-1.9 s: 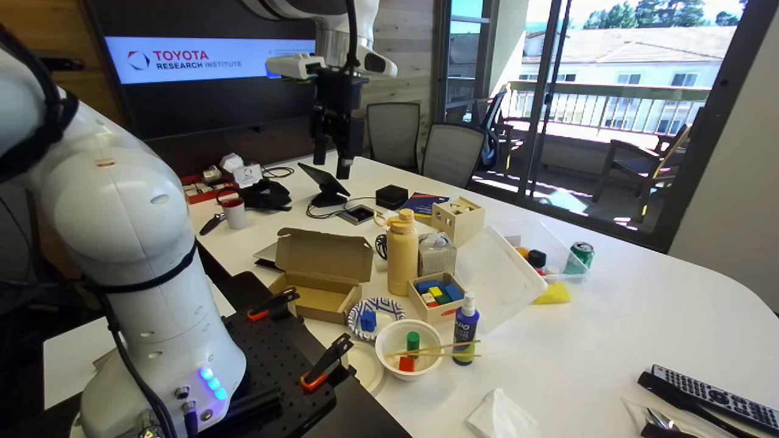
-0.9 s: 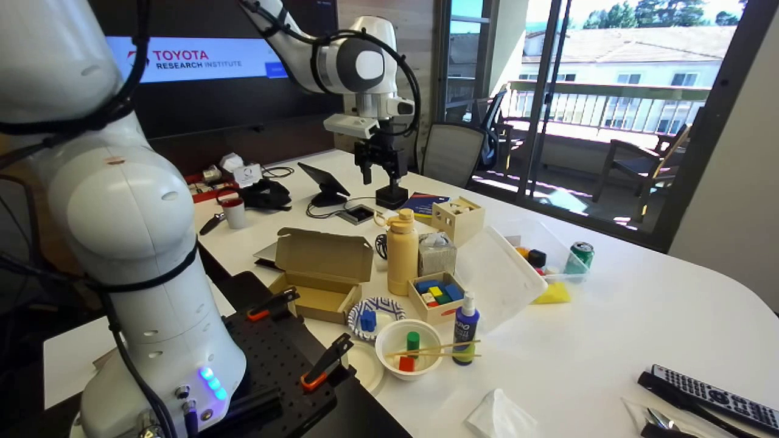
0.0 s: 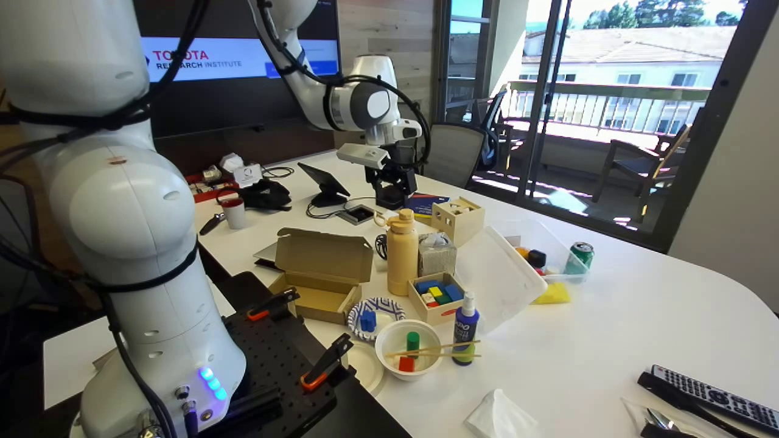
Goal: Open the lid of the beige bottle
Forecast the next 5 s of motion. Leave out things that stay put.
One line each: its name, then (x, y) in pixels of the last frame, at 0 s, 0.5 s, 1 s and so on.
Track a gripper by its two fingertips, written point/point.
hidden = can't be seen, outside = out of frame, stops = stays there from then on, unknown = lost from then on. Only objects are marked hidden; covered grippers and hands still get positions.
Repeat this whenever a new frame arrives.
gripper: (406, 205)/(382, 198) (414, 207)/(390, 199) (417, 208)/(393, 201) (419, 214)/(395, 207) (411, 218)/(400, 214) stops

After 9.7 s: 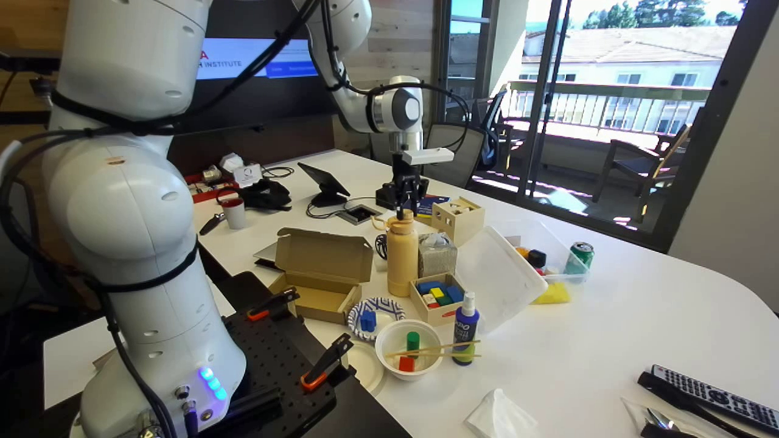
beige bottle lid: (407, 215) (404, 214) (402, 214) (401, 213) (401, 213) (402, 211) (403, 209) (403, 208) (399, 206) (396, 205) (392, 206)
gripper: (413, 215)/(401, 218) (411, 214)/(399, 218) (408, 214)/(396, 219) (408, 213)/(395, 218) (408, 212)/(396, 217) (410, 212)/(397, 217) (411, 212)/(397, 217) (414, 203)/(400, 209) (410, 201)/(396, 208) (401, 202)/(388, 209) (396, 204)/(383, 212)

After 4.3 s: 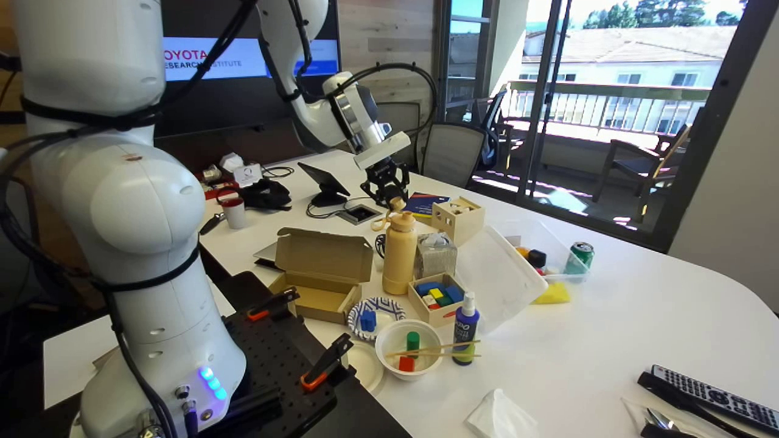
beige bottle lid: (397, 204) (393, 206) (389, 207) (385, 208) (388, 207) (388, 207) (385, 206) (384, 206) stops
gripper: (404, 201)/(391, 208) (396, 204)/(384, 211) (396, 204)/(383, 212) (392, 204)/(380, 212) (394, 203)/(382, 212) (394, 202)/(382, 212) (391, 202)/(381, 212) (388, 201)/(379, 213) (386, 201)/(377, 213) stops

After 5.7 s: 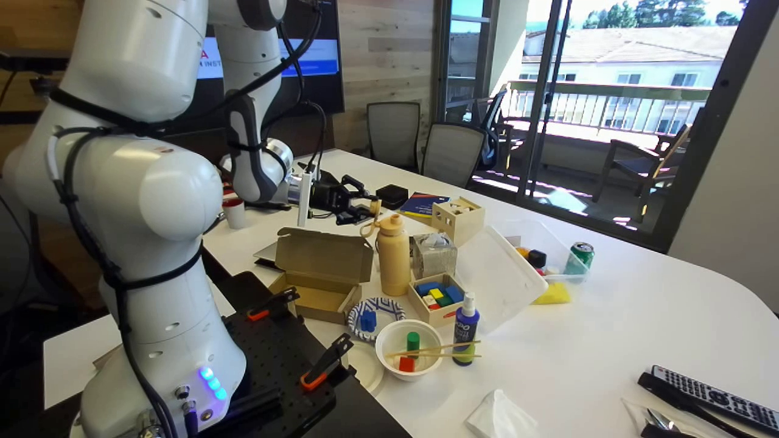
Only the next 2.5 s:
gripper: (377, 201)/(374, 215) (371, 200)/(370, 215) (370, 190)/(369, 212) (366, 183)/(366, 212) (379, 183)/(369, 208) (407, 163)/(384, 181)

